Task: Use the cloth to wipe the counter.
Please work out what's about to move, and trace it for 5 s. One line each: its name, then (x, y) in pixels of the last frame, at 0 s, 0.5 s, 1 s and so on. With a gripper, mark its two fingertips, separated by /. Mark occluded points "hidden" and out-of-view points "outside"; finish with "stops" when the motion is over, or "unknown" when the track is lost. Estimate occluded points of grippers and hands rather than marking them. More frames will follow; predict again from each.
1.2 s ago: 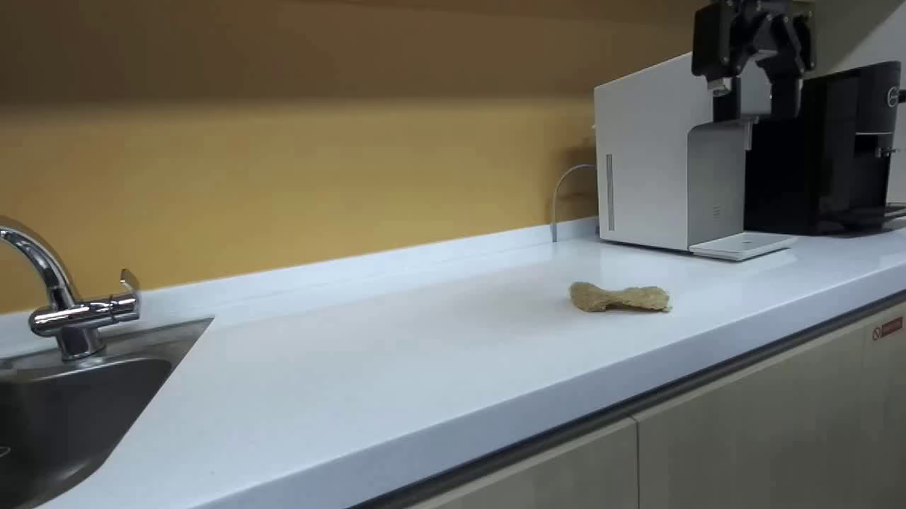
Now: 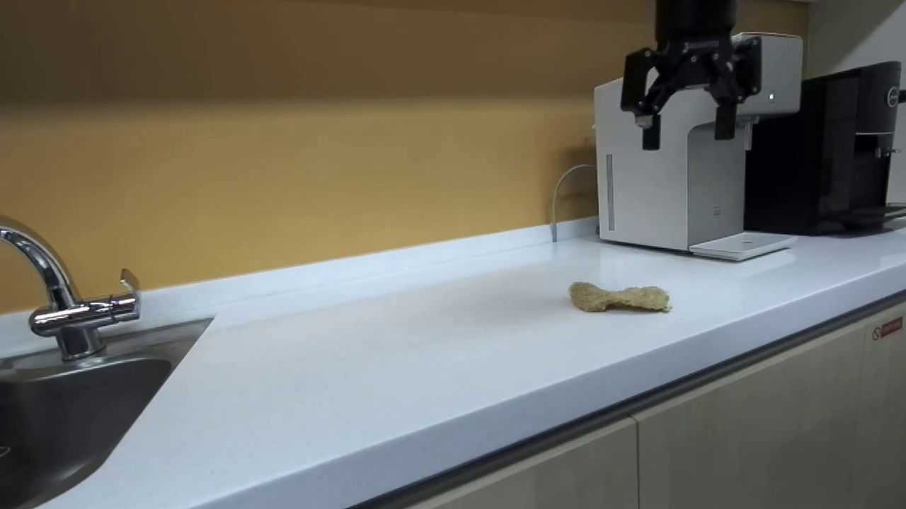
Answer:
tan cloth: (619, 297) (619, 297) (619, 297) (618, 297) (610, 297) (593, 297) (618, 291) (635, 291) (646, 294) (596, 306) (618, 301)
gripper: (718, 140)/(652, 150) (675, 192)/(608, 202) (665, 210)/(600, 220) (657, 267)/(594, 276) (637, 289)/(602, 292) (614, 298)/(611, 298) (629, 295)/(628, 295) (709, 287)/(708, 287) (668, 298)/(668, 298) (616, 310)/(616, 310) (673, 299)/(672, 299)

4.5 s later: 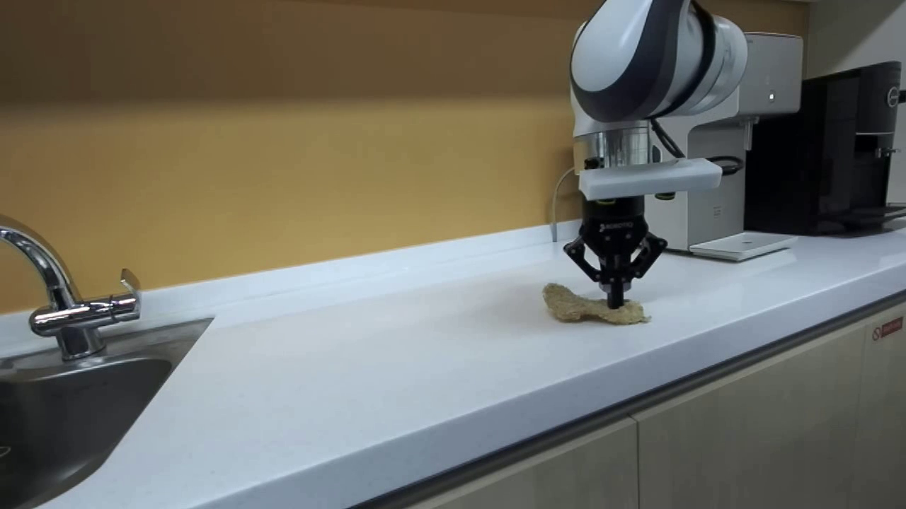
tan cloth: (593, 307) (620, 301) (647, 295) (645, 297) (590, 312) (600, 315) (638, 314) (633, 306) (593, 291) (540, 290) (542, 298)
gripper: (617, 310)/(616, 310) (679, 298)/(679, 299) (724, 295)/(723, 295) (665, 300)/(664, 300) (613, 316)/(612, 316) (623, 320)/(622, 320) (670, 320)/(670, 320) (664, 313)/(663, 313) (613, 293)/(612, 293) (554, 290)/(553, 290) (545, 303)/(545, 303)

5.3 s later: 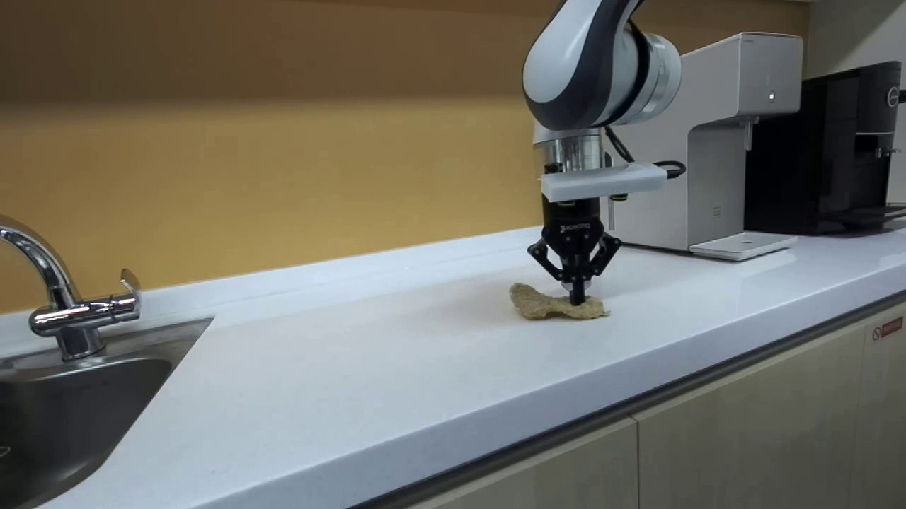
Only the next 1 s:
tan cloth: (558, 304) (592, 304) (626, 304)
gripper: (577, 308)/(576, 308) (631, 310)/(624, 311) (656, 275)/(618, 284)

